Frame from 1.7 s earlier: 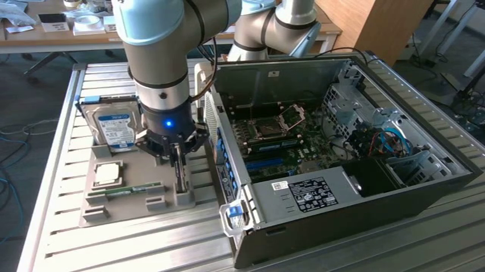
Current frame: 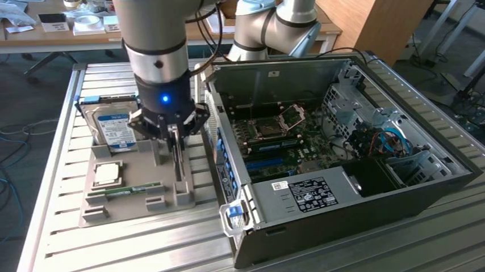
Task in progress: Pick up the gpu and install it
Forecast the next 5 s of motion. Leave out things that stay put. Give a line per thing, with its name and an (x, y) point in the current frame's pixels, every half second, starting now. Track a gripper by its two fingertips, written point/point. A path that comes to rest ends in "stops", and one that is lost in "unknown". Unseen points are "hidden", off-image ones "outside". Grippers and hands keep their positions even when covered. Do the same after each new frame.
graphics card: (177, 145) (176, 138) (175, 131) (173, 123) (173, 116) (172, 111) (172, 106) (171, 101) (171, 96) (170, 92) (170, 89)
gripper: (181, 148)/(172, 149) (180, 141)/(171, 142) (180, 133)/(170, 134) (179, 125)/(169, 126) (178, 118)/(168, 120) (178, 114)/(168, 115) (178, 110)/(167, 111) (177, 104)/(166, 106) (176, 98)/(165, 99) (176, 93)/(165, 94) (176, 92)/(165, 93)

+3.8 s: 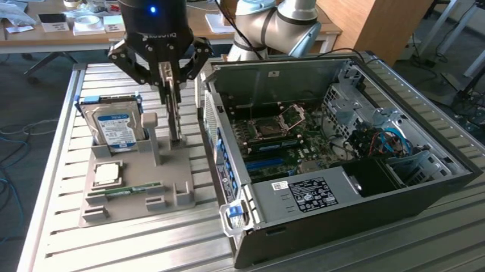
graphics card: (171, 97) (171, 93) (170, 89) (171, 89) (173, 88) (180, 88) (187, 87) (195, 87) (205, 86) (216, 85) (227, 84)
gripper: (177, 101)/(166, 102) (176, 95)/(165, 96) (176, 92)/(165, 93) (176, 92)/(165, 93) (178, 92)/(167, 93) (182, 92)/(171, 93) (190, 91)/(179, 92) (199, 90)/(188, 91) (209, 89)/(199, 90) (219, 88)/(209, 89) (229, 87)/(219, 88)

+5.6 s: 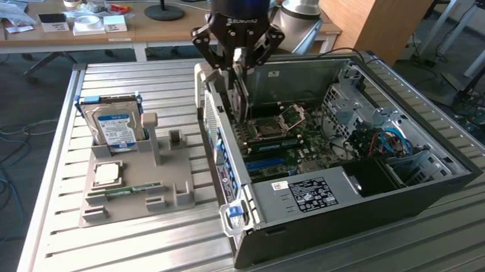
graphics card: (238, 83) (246, 82) (255, 82) (263, 81) (271, 80) (278, 80) (286, 79) (292, 78) (297, 78) (302, 77) (307, 76)
gripper: (240, 86)/(230, 87) (249, 85)/(239, 86) (258, 84)/(248, 85) (266, 84)/(257, 85) (274, 83)/(265, 84) (281, 82)/(272, 83) (288, 81)/(280, 82) (295, 81)/(287, 82) (302, 80)/(293, 81) (309, 80)/(300, 80) (311, 79)/(302, 80)

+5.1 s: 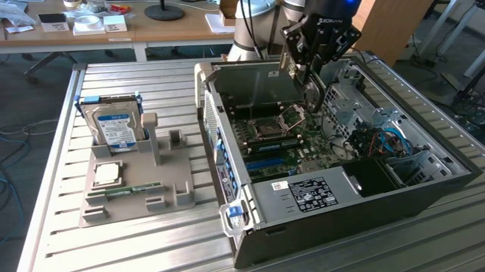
graphics card: (308, 76) (308, 76) (309, 76) (312, 76) (320, 75) (326, 74) (331, 74) (335, 73) stops
gripper: (311, 79)/(302, 80) (311, 79)/(302, 80) (312, 79)/(303, 80) (314, 79)/(306, 80) (326, 78)/(317, 79) (332, 77)/(324, 78) (338, 77)/(330, 77) (341, 76)/(333, 77) stops

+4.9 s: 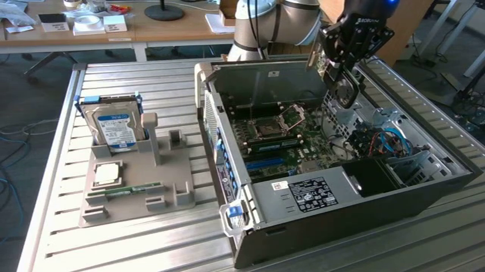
graphics card: (336, 73) (338, 73) (339, 73) (339, 73) (341, 73) (343, 73) stops
gripper: (342, 76)/(334, 77) (345, 76)/(337, 76) (346, 76)/(338, 76) (346, 76)/(338, 76) (348, 75)/(340, 76) (350, 75)/(342, 76) (351, 75)/(344, 76) stops

